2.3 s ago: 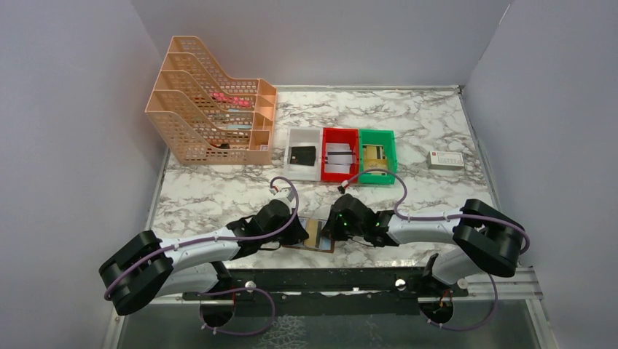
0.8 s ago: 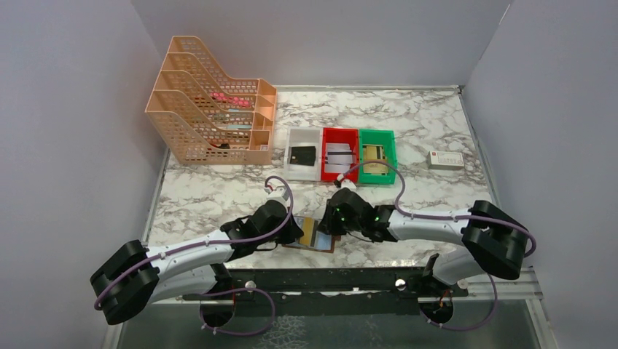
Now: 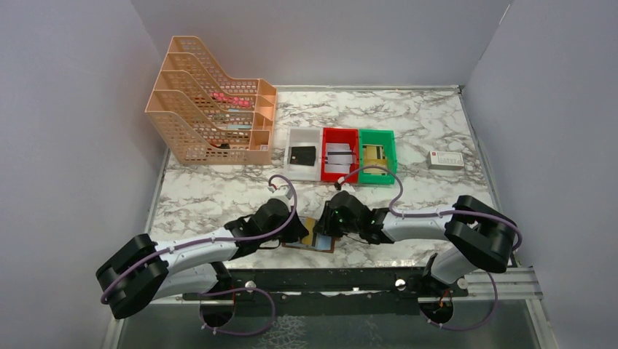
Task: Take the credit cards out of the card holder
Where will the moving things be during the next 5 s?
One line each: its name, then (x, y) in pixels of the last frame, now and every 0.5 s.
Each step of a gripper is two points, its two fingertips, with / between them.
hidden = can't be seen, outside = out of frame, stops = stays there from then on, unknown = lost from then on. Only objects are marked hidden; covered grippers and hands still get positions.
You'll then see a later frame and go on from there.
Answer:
gold card with black stripe: (308, 231) (303, 227) (294, 218) (288, 215) (290, 212) (303, 210) (314, 215) (319, 212) (329, 202) (354, 172) hidden
robot's left gripper: (307, 232)/(309, 232) (305, 227)/(305, 227) (295, 218)/(295, 218) (287, 214)/(287, 214) (288, 216)/(288, 216) (300, 210)/(300, 210) (312, 215)/(312, 215) (314, 214)/(314, 214) (302, 212)/(315, 214) (262, 190)/(289, 192) (250, 190)/(278, 193)
robot's right gripper: (314, 229)/(319, 229) (315, 229)/(320, 229) (319, 223)/(326, 223) (306, 232)/(311, 231) (312, 219)/(325, 218) (330, 211)/(344, 210) (322, 217)/(327, 215) (321, 217)/(322, 217) (331, 211)/(331, 211) (363, 174)/(363, 174) (379, 149)/(379, 149)

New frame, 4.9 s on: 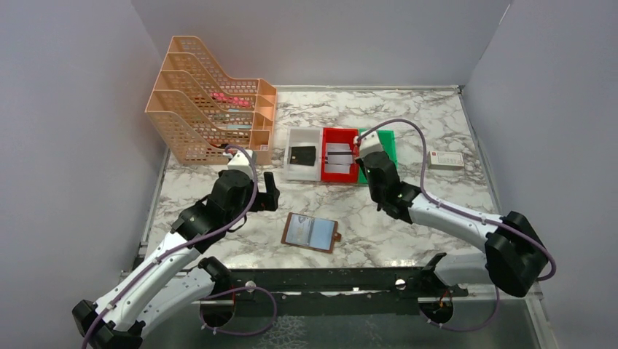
robot's right gripper: (376, 155)/(376, 155) (377, 136)/(377, 136) (381, 146)/(381, 146) (383, 152)/(383, 151) (381, 163)/(383, 159) (381, 150)/(384, 146) (343, 174)/(347, 173) (310, 231)/(315, 230) (302, 236)/(311, 234) (318, 229)/(322, 228) (316, 230)/(318, 229)

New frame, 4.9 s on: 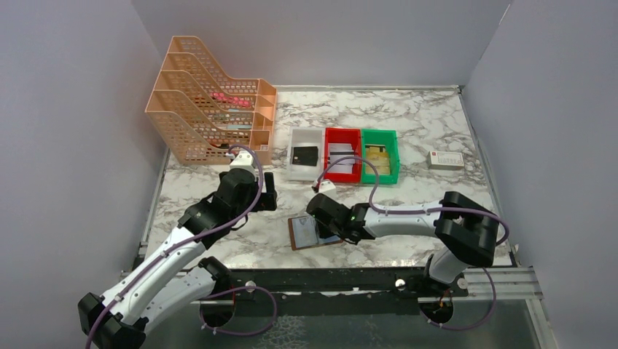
robot's left gripper: (247, 192)/(275, 193) (248, 192)/(276, 194) (250, 194)/(277, 195) (282, 220)/(297, 219) (293, 224)/(304, 223) (298, 234)/(305, 234) (300, 235)/(305, 235) (299, 234)/(304, 234) (297, 234)/(303, 233) (299, 221)/(309, 222) (301, 228)/(312, 229)

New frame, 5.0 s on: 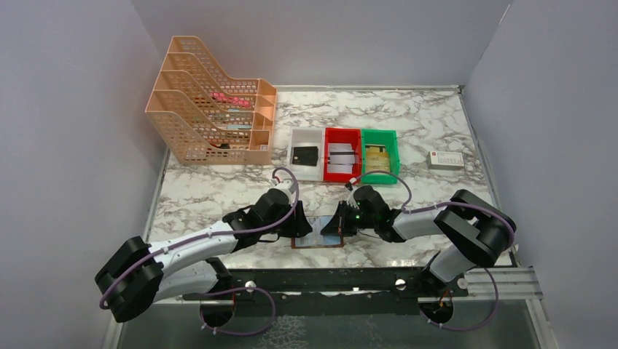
silver card: (314, 230) (314, 230) (314, 230) (316, 230) (319, 230) (317, 230) (317, 230) (322, 230) (326, 230) (329, 226) (332, 215)
robot's left gripper: (302, 228)/(312, 229) (304, 233)/(309, 233) (305, 233)/(309, 233) (305, 233)/(309, 233) (305, 234)/(308, 234) (307, 234)/(310, 234) (308, 234)/(311, 234) (306, 234)/(309, 234) (296, 233)/(303, 234) (268, 203)/(292, 203) (239, 194)/(269, 192)
robot's right gripper: (322, 232)/(322, 232) (322, 232)/(322, 232) (320, 231)/(321, 232) (323, 230)/(323, 230) (324, 232)/(325, 232) (321, 231)/(323, 232) (319, 231)/(320, 232) (325, 231)/(325, 231) (329, 230)/(329, 230) (331, 228)/(331, 228) (335, 216)/(335, 216)

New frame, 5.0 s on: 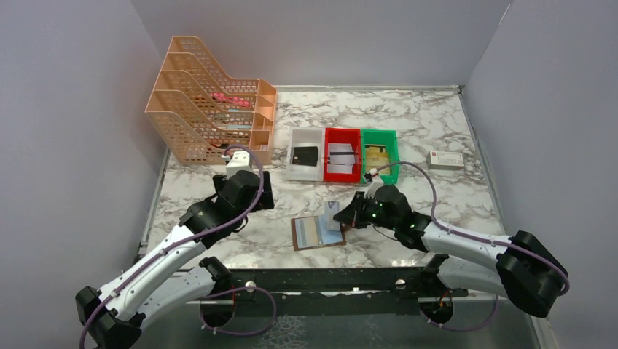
silver card: (332, 215) (344, 188) (346, 158) (342, 158) hidden hidden hidden hidden (341, 159) stops
robot's right gripper: (335, 216)/(335, 216) (347, 190)/(347, 190) (353, 171)/(353, 171) (347, 154)/(347, 154) (349, 150)/(349, 150) (347, 152)/(347, 152) (344, 153)/(344, 153) (344, 164)/(347, 155) (337, 150)/(349, 136) (320, 211)/(332, 203) (305, 235)/(319, 228)

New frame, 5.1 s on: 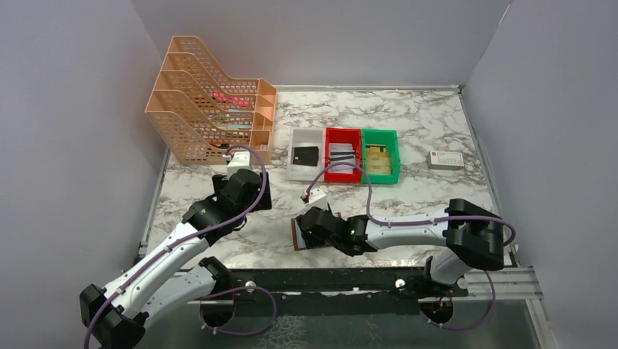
robot's left gripper: (235, 195)/(265, 193) (229, 194)/(259, 190) (229, 194)/(259, 191) (231, 194)/(261, 191) (266, 208)/(290, 205) (287, 221)/(303, 217) (296, 217)/(304, 214) (294, 224)/(295, 224) (308, 232)/(308, 232) (316, 227)/(317, 227) (322, 225)/(322, 225)
robot's right gripper: (303, 234)/(317, 226) (299, 233)/(309, 228) (305, 230)/(305, 230) (304, 228)/(304, 228) (308, 228)/(308, 228) (308, 228)/(308, 228) (308, 227)/(308, 227) (309, 225)/(309, 225) (309, 226)/(309, 226) (319, 216)/(327, 216) (330, 215)/(338, 214)

